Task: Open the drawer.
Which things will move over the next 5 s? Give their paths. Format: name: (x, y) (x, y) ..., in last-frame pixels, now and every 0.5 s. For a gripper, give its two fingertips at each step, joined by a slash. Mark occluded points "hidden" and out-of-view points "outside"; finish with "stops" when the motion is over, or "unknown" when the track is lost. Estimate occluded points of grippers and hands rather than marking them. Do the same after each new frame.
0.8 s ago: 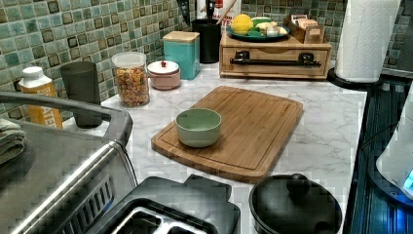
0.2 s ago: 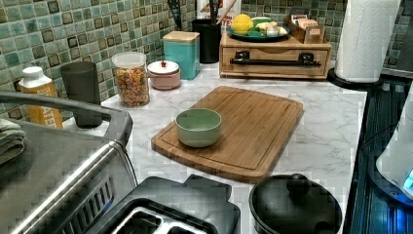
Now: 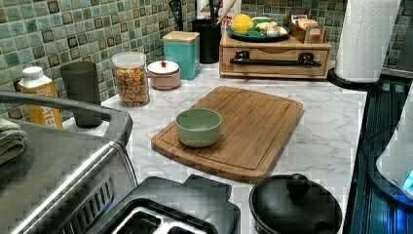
robot gripper: (182, 31)/(214, 27) (196, 43)/(214, 36) (215, 47)/(222, 38) (228, 44)/(231, 34) (239, 38)/(242, 29) (254, 44)/(256, 34) (262, 51)/(264, 41) (266, 60)/(267, 49) (268, 71)/(269, 59) (273, 78)/(274, 65) (276, 81)/(276, 68)

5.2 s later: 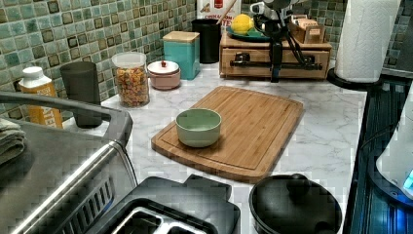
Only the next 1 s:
wooden drawer with black handle: (275, 59) (277, 66) (278, 72)
robot gripper: (274, 83)/(275, 69) (275, 92)/(275, 78) (274, 102)/(273, 87)

